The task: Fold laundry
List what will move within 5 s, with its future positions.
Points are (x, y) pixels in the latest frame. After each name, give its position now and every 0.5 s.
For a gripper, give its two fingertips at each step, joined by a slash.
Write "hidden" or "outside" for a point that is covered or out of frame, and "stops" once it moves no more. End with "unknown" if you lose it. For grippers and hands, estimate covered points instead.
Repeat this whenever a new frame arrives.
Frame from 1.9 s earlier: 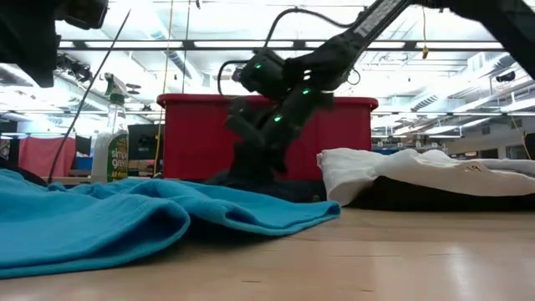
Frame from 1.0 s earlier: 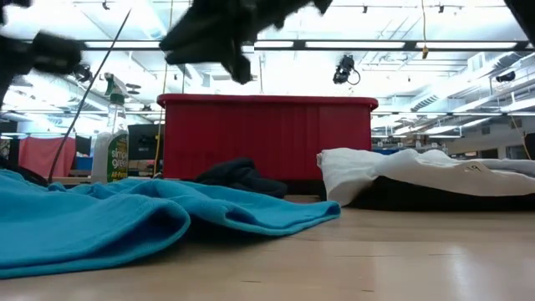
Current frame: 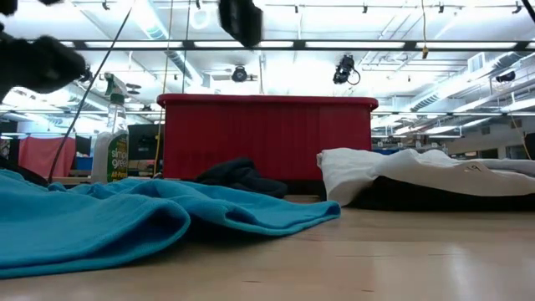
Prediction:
turquoise shorts: (125, 219) (130, 219) (159, 230) (176, 230) (176, 230) (187, 219) (247, 151) (229, 176) (210, 184) (204, 204) (160, 221)
robot's left gripper: outside outside outside (15, 65)/outside outside outside outside (114, 96)/(113, 94) (129, 124)/(128, 119) (138, 111)/(128, 92) (62, 198)/(33, 210)
robot's right gripper: outside (192, 5)/(194, 8) (308, 211)/(309, 211) (297, 130)/(298, 131) (321, 68)/(322, 92) (344, 299)/(321, 270) outside (358, 156)/(359, 156) (322, 162)/(345, 172) (268, 131)/(289, 147) (302, 222)/(321, 230)

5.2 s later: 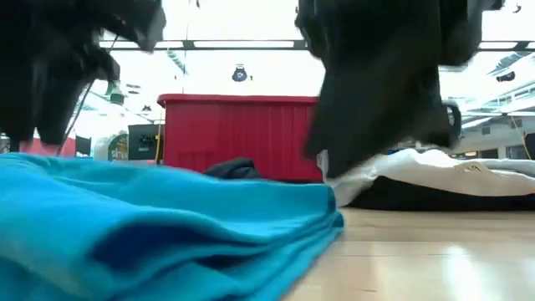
turquoise shorts: (142, 227) (142, 227) (142, 228) (155, 231) (204, 218) (315, 140) (386, 77) (392, 107) (399, 137) (401, 149) (401, 150)
robot's left gripper: (49, 152)/(17, 151) (141, 92)/(124, 84) (175, 174)/(136, 176) (151, 223)/(112, 229) (160, 238)/(157, 239) (235, 90)/(234, 90) (322, 45)/(322, 45) (373, 92)/(374, 91) (352, 137)/(353, 137) (337, 125)/(344, 122) (353, 109)/(353, 95)
robot's right gripper: (307, 171)/(327, 190) (253, 135)/(285, 162) (304, 164)/(346, 187) (289, 192)/(329, 222) (328, 233)/(330, 236) (373, 50)/(374, 55) (460, 47)/(462, 49) (490, 69)/(492, 70) (450, 139)/(454, 140) (433, 136)/(452, 137) (422, 122)/(437, 130)

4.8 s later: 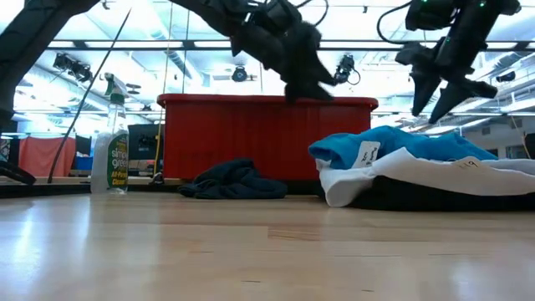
dark navy shorts: (233, 181) (233, 181) (233, 181) (233, 181) (216, 161) (199, 142) (203, 152) (222, 181) (235, 206) (230, 209) (230, 183)
robot's left gripper: (334, 99)/(338, 85) (367, 144)/(367, 139) (303, 179)/(302, 176) (249, 142)/(251, 135) (226, 186)/(230, 183) (210, 138)/(210, 137) (197, 54)/(200, 29) (261, 48)/(280, 10) (343, 147)/(358, 135) (307, 192)/(308, 192) (281, 30)/(281, 29)
robot's right gripper: (414, 117)/(431, 123) (416, 124)/(429, 132) (445, 161)/(457, 165) (398, 102)/(409, 108) (389, 96)/(400, 104) (381, 101)/(390, 108) (343, 59)/(346, 75) (366, 122)/(376, 140) (438, 95)/(451, 114) (442, 96)/(456, 116) (350, 48)/(364, 81)

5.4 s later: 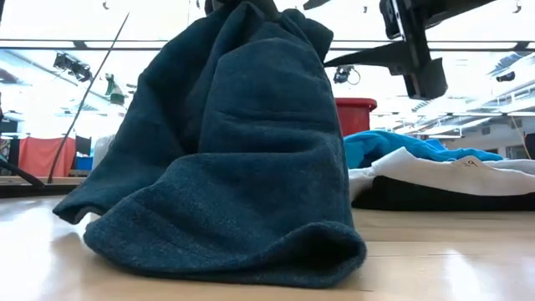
dark navy shorts: (230, 163) (230, 163) (213, 113) (192, 88) (179, 79) (133, 90) (163, 217) (163, 217) (165, 222) (176, 231) (201, 237)
robot's left gripper: (279, 27)/(279, 26) (268, 29)/(269, 27) (187, 4)/(187, 3) outside outside (116, 34)/(117, 33) (87, 130)/(97, 138) (10, 162)/(1, 152) outside (123, 109)/(125, 80) outside
robot's right gripper: (305, 13)/(323, 68) (303, 43)/(305, 46) (341, 5)/(341, 7) outside outside (276, 60)/(278, 62) (255, 122)/(277, 136) (234, 51)/(256, 79) (266, 30)/(291, 65) (300, 13)/(313, 57) outside/(127, 44)

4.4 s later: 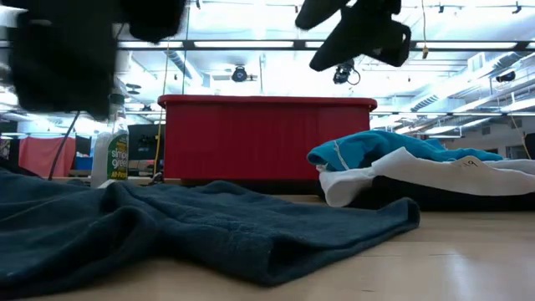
dark navy shorts: (171, 230) (196, 236) (221, 241) (251, 242) (251, 241) (251, 241) (178, 236) (190, 232) (234, 232) (242, 236) (247, 240)
robot's left gripper: (94, 116)/(98, 74) (4, 39)/outside outside outside (41, 193)/outside (75, 234)/(43, 244) outside outside (49, 200)/(31, 187) outside outside
robot's right gripper: (302, 30)/(315, 69) outside (118, 239)/(177, 237) (285, 27)/(316, 73) outside/(216, 39) (289, 101)/(336, 141) (399, 244)/(437, 247) (271, 173)/(309, 185) (261, 77)/(289, 122) outside/(457, 162) outside

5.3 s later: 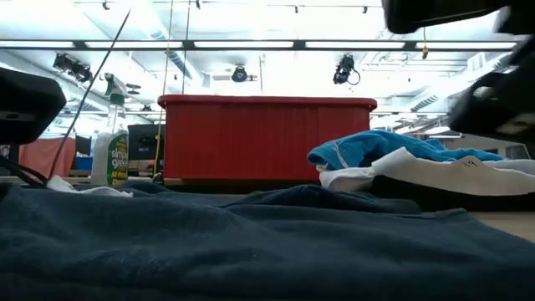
dark navy shorts: (255, 242) (276, 146) (258, 179) (262, 194) (274, 198) (288, 201) (253, 199) (334, 94) (405, 38) (416, 108) (418, 142)
robot's left gripper: outside outside (127, 133)/(126, 133) (141, 167)/(142, 166) (136, 183)/(136, 176) (150, 217)/(156, 208) (122, 234)/(122, 232) (230, 98)/(230, 94) (318, 22)/(319, 20) (338, 115)/(342, 111) (325, 127)/(344, 103)
robot's right gripper: outside (498, 22)/(496, 24) (353, 143)/(353, 143) (376, 167)/(384, 163) (363, 133)/(409, 138) (367, 209)/(438, 221) (332, 226)/(343, 230) (400, 98)/(402, 99) (450, 42)/(451, 43) (467, 93)/(469, 93) (446, 110)/(482, 108)

